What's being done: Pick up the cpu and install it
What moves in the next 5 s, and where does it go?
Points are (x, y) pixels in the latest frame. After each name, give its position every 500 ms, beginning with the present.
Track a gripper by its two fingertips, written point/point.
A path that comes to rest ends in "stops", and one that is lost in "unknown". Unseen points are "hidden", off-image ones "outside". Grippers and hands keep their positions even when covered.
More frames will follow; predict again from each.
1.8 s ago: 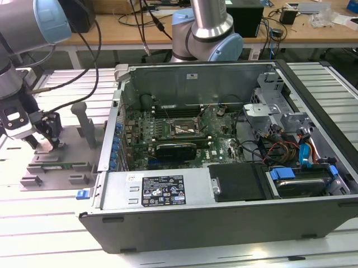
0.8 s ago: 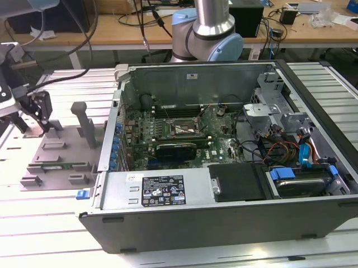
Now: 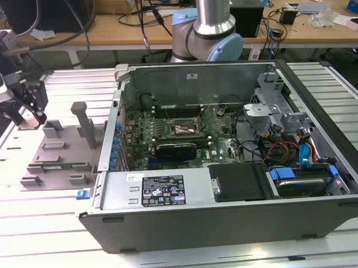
silver square CPU chip: (29, 123) (25, 117) (20, 109) (13, 99) (10, 92) (7, 86) (5, 82) (10, 82) (15, 82) (20, 82) (28, 82)
gripper: (41, 120)/(21, 121) (37, 113)/(16, 114) (33, 105)/(11, 106) (28, 95)/(6, 96) (24, 88)/(2, 90) (20, 81)/outside (19, 79)/outside (21, 79)/outside (27, 79)/(4, 81) (34, 79)/(11, 81) (41, 79)/(18, 81)

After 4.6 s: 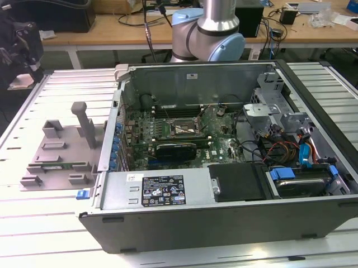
silver square CPU chip: (21, 82) (30, 82) (39, 81) (48, 81) (58, 81) (68, 80) (78, 80) (91, 79) (106, 79) (120, 78) (134, 78)
gripper: (35, 79)/(12, 81) (43, 79)/(20, 81) (53, 79)/(30, 80) (62, 79)/(39, 80) (73, 79)/(50, 80) (85, 79)/(62, 80) (93, 79)/(70, 80) (104, 79)/(82, 80) (116, 78)/(94, 80) (129, 78)/(106, 80) (145, 78)/(122, 79)

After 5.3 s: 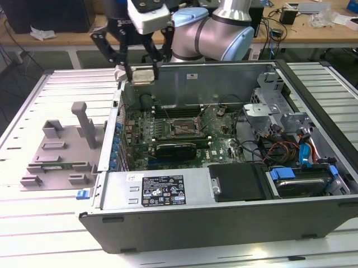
silver square CPU chip: (143, 78) (151, 79) (159, 80) (167, 81) (175, 82) (176, 83) (178, 84) (179, 85) (181, 87) (186, 92) (189, 95)
gripper: (156, 78)/(133, 79) (166, 78)/(144, 79) (174, 78)/(151, 79) (179, 78)/(156, 80) (187, 83)/(165, 84) (190, 85)/(168, 86) (190, 85)/(169, 86) (191, 87)/(170, 88) (192, 89)/(172, 90) (195, 93)/(176, 93) (199, 96)/(180, 97)

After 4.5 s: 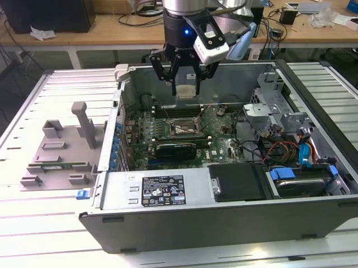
silver square CPU chip: (186, 92) (189, 95) (190, 98) (189, 100) (188, 103) (188, 105) (187, 108) stops
gripper: (195, 93)/(176, 93) (199, 96)/(180, 97) (200, 100)/(181, 100) (198, 104)/(179, 104) (197, 106)/(179, 106) (196, 107)/(178, 108) (195, 109)/(178, 110) stops

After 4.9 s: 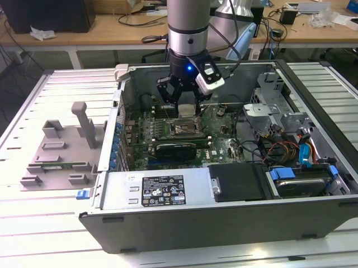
gripper: (195, 112)/(178, 112) (195, 112)/(178, 113) (195, 112)/(178, 113) (195, 113)/(178, 112) (196, 113)/(179, 112) (196, 115)/(180, 112) (196, 116)/(180, 111) (196, 117)/(181, 111) (196, 118)/(182, 111) stops

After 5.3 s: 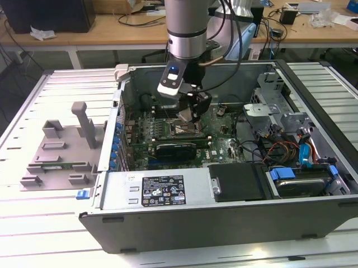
gripper: (194, 121)/(184, 112) (193, 122)/(186, 112) (192, 123)/(187, 113) (192, 124)/(187, 113) (191, 125)/(188, 113) (190, 124)/(188, 113) (190, 125)/(188, 114) (190, 126)/(188, 115) (190, 127)/(187, 116) stops

